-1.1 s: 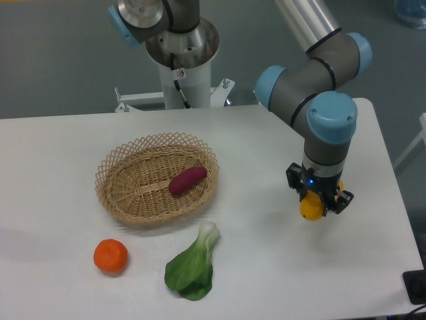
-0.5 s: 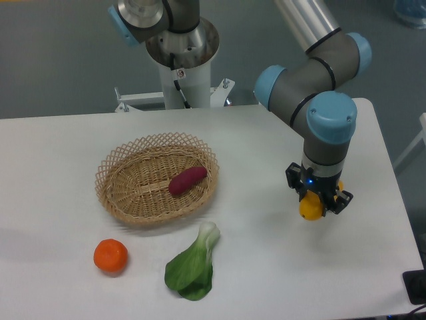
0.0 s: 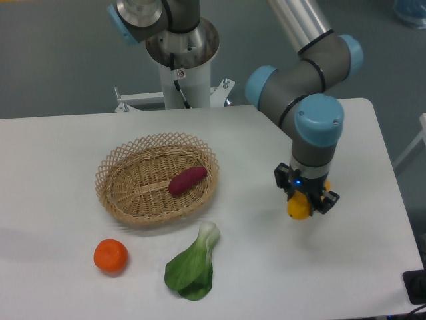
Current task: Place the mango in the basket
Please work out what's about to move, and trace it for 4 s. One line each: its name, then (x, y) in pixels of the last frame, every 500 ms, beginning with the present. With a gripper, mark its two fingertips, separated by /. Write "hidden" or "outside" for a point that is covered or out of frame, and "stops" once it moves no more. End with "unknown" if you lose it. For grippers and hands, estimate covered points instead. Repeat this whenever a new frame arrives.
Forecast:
yellow mango: (308, 198) (278, 196) (231, 192) (186, 184) (150, 182) (139, 186) (136, 190) stops
gripper: (313, 211)/(294, 199) (279, 207)/(262, 194) (227, 204)/(213, 189) (179, 198)/(169, 182) (138, 192)/(131, 176) (129, 194)/(119, 173) (137, 200)/(120, 175) (192, 208)/(167, 186) (251, 211)/(222, 190)

